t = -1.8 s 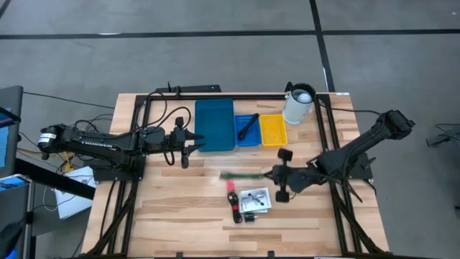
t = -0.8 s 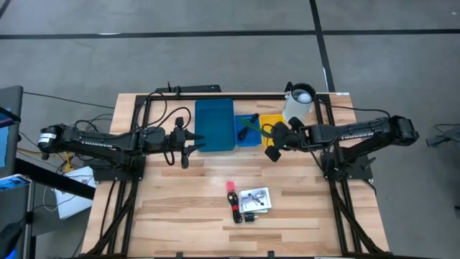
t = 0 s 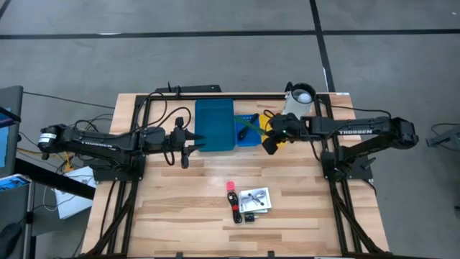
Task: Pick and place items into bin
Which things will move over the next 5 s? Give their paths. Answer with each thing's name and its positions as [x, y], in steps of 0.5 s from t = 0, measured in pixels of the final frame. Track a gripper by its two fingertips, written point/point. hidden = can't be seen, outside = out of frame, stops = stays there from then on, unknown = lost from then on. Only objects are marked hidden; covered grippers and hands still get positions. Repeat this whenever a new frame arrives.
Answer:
robot's right gripper: [267, 133]/[267, 133] [267, 132]/[267, 132] [269, 136]/[269, 136] [268, 135]/[268, 135] [267, 133]/[267, 133] [262, 136]/[262, 136] [261, 138]/[263, 135] [256, 146]/[257, 142] [264, 175]/[263, 171] [262, 190]/[260, 185] [259, 194]/[257, 189]

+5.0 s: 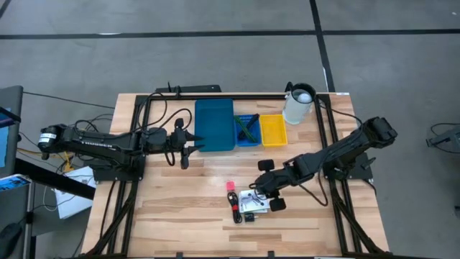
white coiled cable: [253, 198] [253, 198] [253, 198] [253, 198] [253, 198] [253, 198] [253, 198] [253, 198] [253, 198] [252, 196] [246, 173]
robot's right gripper: [259, 194]/[257, 189] [258, 196]/[256, 189] [255, 198]/[253, 189] [253, 202]/[250, 194] [253, 201]/[250, 194] [252, 200]/[250, 194] [252, 200]/[250, 195] [252, 200]/[250, 195] [251, 199]/[250, 195] [250, 196]/[250, 195] [244, 172]/[244, 172]

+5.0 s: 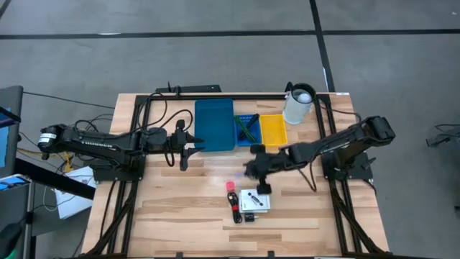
white coiled cable: [246, 173] [241, 127] [241, 131] stops
robot's left gripper: [205, 142]/[206, 147] [205, 142]/[206, 147] [205, 142]/[206, 147] [205, 142]/[206, 147] [205, 141]/[206, 147] [208, 152]/[206, 159] [221, 173]/[218, 177] [229, 192]/[225, 195] [234, 194]/[229, 198] [235, 199]/[229, 204] [239, 203]/[233, 208]
robot's right gripper: [244, 172]/[244, 172] [241, 126]/[241, 126] [243, 128]/[244, 127] [243, 130]/[246, 125] [268, 137]/[269, 132] [290, 150]/[290, 144] [293, 153]/[293, 147] [297, 153]/[298, 147] stops

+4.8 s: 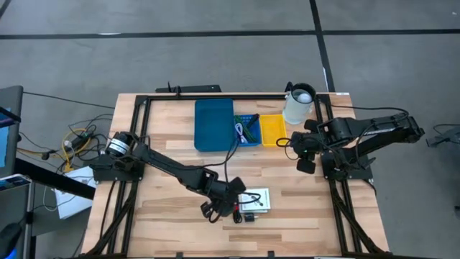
black cable with red strap: [234, 207] [234, 207] [234, 207] [234, 207] [234, 207] [234, 207] [234, 207] [234, 206] [233, 206] [234, 200] [241, 174]
robot's left gripper: [237, 203]/[230, 208] [238, 205]/[232, 209] [238, 207]/[231, 212] [238, 207]/[232, 211] [239, 207]/[232, 211] [239, 207]/[233, 211] [239, 207]/[233, 211] [238, 208]/[232, 212] [235, 209]/[234, 210] [237, 206]/[236, 206] [244, 177]/[243, 178]

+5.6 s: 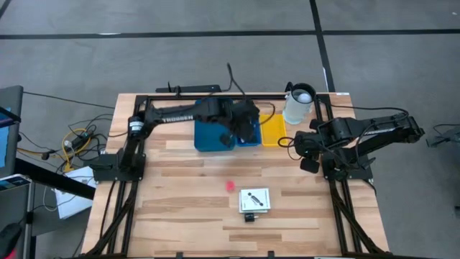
robot's left gripper: [249, 131]/[248, 132] [251, 121]/[250, 123] [250, 128]/[249, 129] [250, 121]/[247, 125] [245, 113]/[241, 118] [227, 115]/[224, 120] [219, 103]/[218, 110] [191, 110]/[191, 116] [181, 118]/[181, 124] stops
robot's right gripper: [304, 152]/[306, 146] [304, 152]/[305, 146] [304, 152]/[305, 146] [304, 152]/[305, 147] [304, 152]/[305, 147] [303, 152]/[306, 147] [279, 162]/[281, 157] [277, 175]/[281, 173] [276, 190]/[279, 188] [273, 191]/[278, 189] [269, 196]/[277, 193]

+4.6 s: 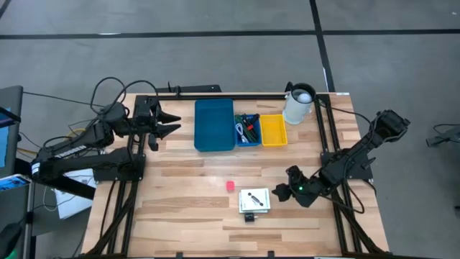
robot's right gripper: [272, 192]/[279, 189] [268, 197]/[275, 195] [266, 198]/[273, 195] [262, 199]/[269, 197] [262, 200]/[269, 197] [263, 200]/[268, 198] [264, 200]/[266, 199] [264, 201]/[266, 200] [265, 201]/[267, 200] [267, 198]/[269, 197] [265, 192]/[266, 191]

